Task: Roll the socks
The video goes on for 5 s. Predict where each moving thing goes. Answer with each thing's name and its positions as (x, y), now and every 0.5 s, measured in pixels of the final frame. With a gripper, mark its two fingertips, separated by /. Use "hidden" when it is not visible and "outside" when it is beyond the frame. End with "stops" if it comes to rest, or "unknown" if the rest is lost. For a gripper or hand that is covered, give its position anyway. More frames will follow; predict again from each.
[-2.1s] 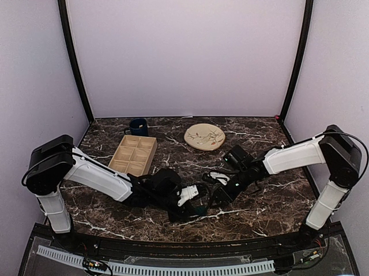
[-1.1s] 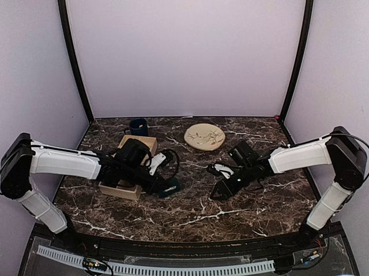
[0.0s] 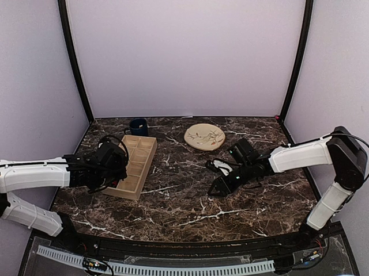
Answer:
left gripper: (114, 183)/(121, 179) (121, 189)/(128, 187) (123, 191)/(131, 189) (125, 191)/(132, 190) (125, 191)/(133, 189) (125, 190)/(133, 189) (125, 190)/(133, 190) (125, 191)/(134, 192) (125, 189)/(136, 191) (124, 187)/(137, 186) (122, 186)/(136, 182)
right gripper: (208, 193)/(218, 195) (207, 191)/(218, 193) (207, 187)/(219, 191) (207, 187)/(219, 191) (207, 187)/(219, 191) (207, 187)/(219, 191) (207, 187)/(219, 191) (207, 188)/(218, 191) (206, 189)/(218, 192) (206, 188)/(218, 192) (201, 185)/(214, 189)

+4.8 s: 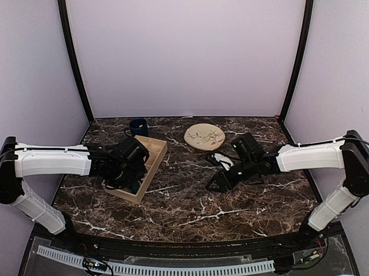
wooden compartment tray: (137, 168) (137, 168) (137, 168) (137, 168) (136, 168) (136, 168) (137, 167) (139, 167) (142, 165) (146, 165) (151, 164)
red and black rolled sock: hidden hidden (116, 180) (116, 180) (116, 179) (116, 179) (118, 179) (121, 179) (124, 177) (131, 179) (137, 180)
left gripper: (123, 185)/(138, 182) (121, 186)/(134, 182) (99, 189)/(112, 181) (88, 199)/(101, 189) (86, 203)/(96, 192) (91, 201)/(103, 186) (94, 200)/(105, 185) (96, 200)/(108, 185) (98, 201)/(110, 186) stops
right gripper: (206, 188)/(218, 191) (196, 182)/(210, 186) (148, 175)/(162, 179) (123, 180)/(133, 186) (124, 185)/(133, 190) (126, 187)/(134, 191) (128, 186)/(135, 190) (131, 185)/(139, 189) (135, 184)/(143, 187) (141, 183)/(150, 187) (148, 183)/(157, 186)

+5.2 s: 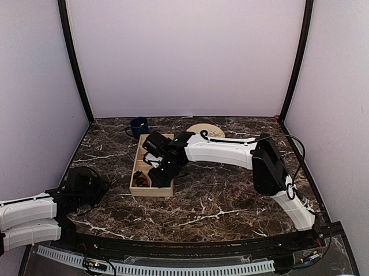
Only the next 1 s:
left gripper: (99, 200)/(110, 185) (100, 183)/(110, 172) (101, 167)/(109, 159)
right gripper: (153, 182)/(161, 186) (174, 168)/(181, 175) (195, 155)/(201, 163)

